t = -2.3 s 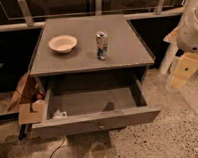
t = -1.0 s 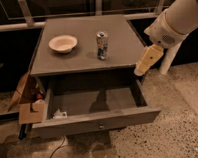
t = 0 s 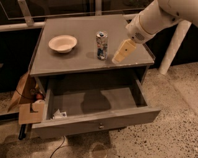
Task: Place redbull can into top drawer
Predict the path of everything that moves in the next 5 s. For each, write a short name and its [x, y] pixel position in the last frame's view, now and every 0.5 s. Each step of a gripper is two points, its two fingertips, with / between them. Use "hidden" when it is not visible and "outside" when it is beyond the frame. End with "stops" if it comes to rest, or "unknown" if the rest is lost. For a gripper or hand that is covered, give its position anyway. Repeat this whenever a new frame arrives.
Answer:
silver and blue Red Bull can: [102, 46] [102, 46] [102, 46] [102, 46] [102, 46] [102, 46] [101, 46] [101, 45] [101, 45] [106, 46] [113, 50]
robot gripper: [114, 61]/[127, 27] [109, 60]/[121, 28] [103, 60]/[116, 29] [100, 59]/[112, 30] [95, 58]/[107, 31] [96, 54]/[103, 38] [96, 52]/[101, 41] [96, 50]/[101, 40] [97, 49]/[102, 39] [102, 51]/[107, 40] [108, 56]/[114, 43]

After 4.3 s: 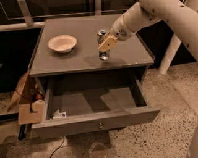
silver and blue Red Bull can: [104, 45] [111, 49] [115, 58] [113, 67] [113, 73] [112, 77] [112, 83] [110, 88] [109, 92] [108, 95] [107, 96]
robot gripper: [100, 50]/[105, 39] [106, 54]/[112, 42] [109, 64]/[116, 51] [107, 73]/[113, 59] [107, 79]/[113, 65] [108, 83]/[113, 70] [107, 89]/[112, 76] [106, 94]/[111, 82] [105, 98]/[110, 86] [104, 100]/[108, 89] [103, 101]/[108, 90]

